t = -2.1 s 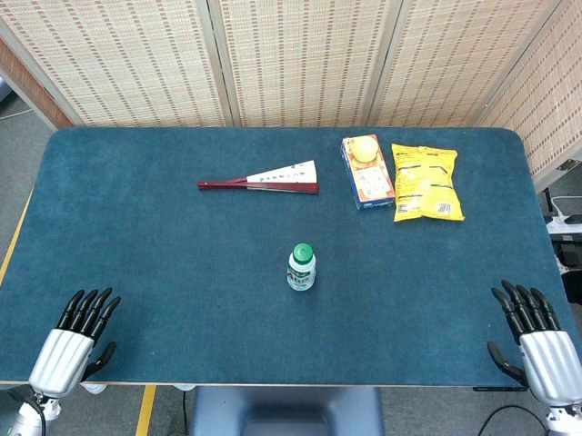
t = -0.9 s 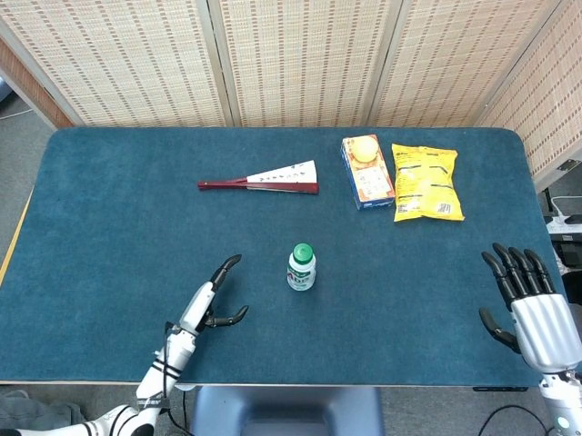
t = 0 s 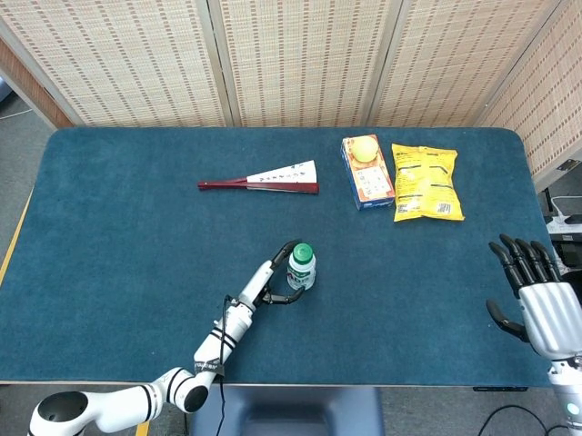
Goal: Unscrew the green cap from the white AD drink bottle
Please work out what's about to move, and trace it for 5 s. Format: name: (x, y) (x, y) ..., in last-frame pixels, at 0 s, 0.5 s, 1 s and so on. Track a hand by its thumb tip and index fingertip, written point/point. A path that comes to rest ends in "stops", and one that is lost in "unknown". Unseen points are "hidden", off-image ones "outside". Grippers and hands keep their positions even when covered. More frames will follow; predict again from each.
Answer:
white AD drink bottle: (301, 270) (307, 272) (308, 276) (304, 278) (304, 285) stops
green bottle cap: (303, 253) (317, 258) (321, 267) (305, 262) (308, 273) (310, 268) stops
left robot hand: (304, 288)/(301, 241) (318, 286)/(316, 238) (316, 290)/(316, 256) (316, 286)/(300, 257) (312, 302)/(303, 264) (315, 301)/(299, 264) (317, 300)/(298, 264) stops
right robot hand: (487, 301)/(489, 243) (497, 300)/(501, 242) (499, 303)/(504, 244) (483, 302)/(481, 243) (417, 285)/(394, 242) (370, 277)/(346, 243) (358, 290)/(334, 260) (347, 291)/(325, 260) (336, 295)/(314, 262) (330, 291)/(304, 247) (342, 283)/(319, 249)

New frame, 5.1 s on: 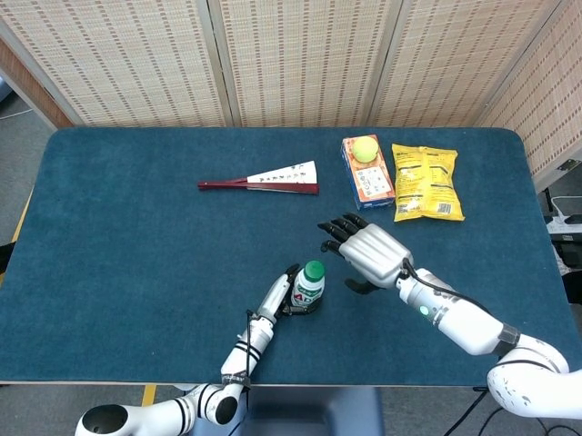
green bottle cap: (314, 271) (311, 270) (312, 274) (313, 277) (317, 280) stops
left robot hand: (320, 301)/(300, 265) (320, 301)/(301, 267) (319, 304)/(300, 269) (319, 307)/(301, 270) stops
right robot hand: (346, 282)/(323, 251) (348, 285)/(327, 254) (341, 293)/(327, 261) (336, 300)/(331, 270) (329, 304)/(328, 271) (322, 311)/(319, 273) (311, 328)/(308, 287) (317, 318)/(313, 277) (325, 310)/(323, 272) (326, 310)/(328, 274) (323, 311)/(322, 272)

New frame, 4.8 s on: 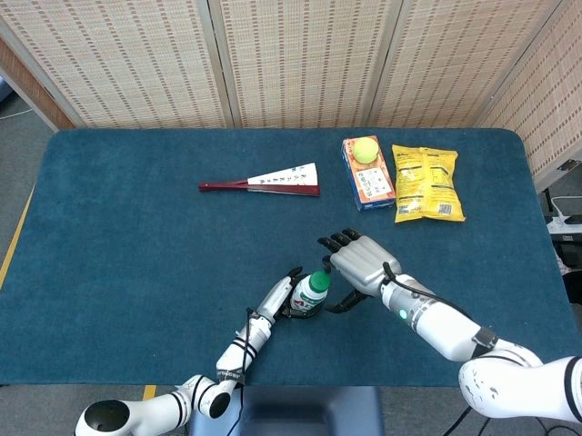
white AD drink bottle: (309, 292) (309, 294) (309, 294) (309, 292) (308, 292) (307, 291) (306, 291) (307, 291) (307, 290) (296, 289) (273, 277)
green bottle cap: (319, 282) (321, 284) (320, 283) (321, 282) (320, 281) (318, 280) (317, 280) hidden hidden (366, 248) (410, 277)
left robot hand: (317, 309)/(303, 268) (317, 312)/(303, 268) (316, 312)/(303, 268) (317, 309)/(303, 267) (317, 308)/(303, 267) (316, 307)/(303, 267) (316, 306)/(303, 267) (316, 306)/(303, 267) (316, 306)/(303, 267) (304, 307)/(296, 270) (280, 296)/(265, 267)
right robot hand: (325, 308)/(327, 272) (320, 315)/(314, 273) (321, 310)/(306, 263) (329, 292)/(315, 259) (327, 292)/(314, 262) (324, 290)/(308, 264) (323, 290)/(304, 263) (320, 286)/(300, 260) (325, 274)/(306, 250) (373, 262)/(360, 236) (413, 290)/(404, 266)

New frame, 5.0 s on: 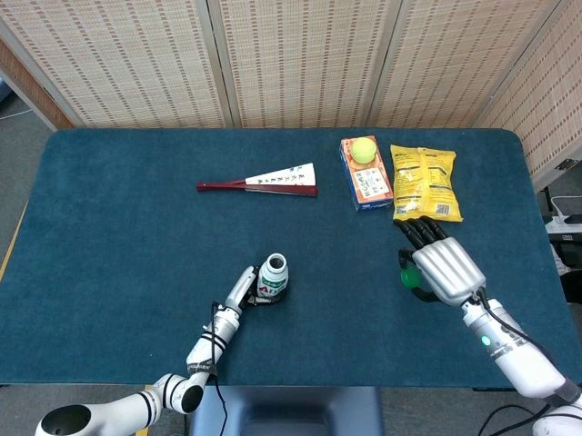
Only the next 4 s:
white AD drink bottle: (273, 277) (272, 280) (274, 284) (279, 290) (278, 288) (272, 283) (281, 285) stops
green bottle cap: (410, 277) (413, 296) (418, 305) stops
left robot hand: (280, 296)/(265, 267) (279, 301)/(278, 261) (282, 304)/(283, 257) (288, 310)/(287, 261) (287, 305)/(286, 253) (263, 298)/(268, 242) (264, 302)/(274, 251) (250, 303)/(257, 250) (179, 325)/(187, 274)
right robot hand: (413, 290)/(404, 266) (410, 290)/(389, 243) (413, 290)/(389, 234) (419, 291)/(397, 233) (425, 292)/(404, 234) (426, 295)/(405, 236) (428, 296)/(407, 237) (445, 300)/(431, 240) (496, 322)/(501, 261)

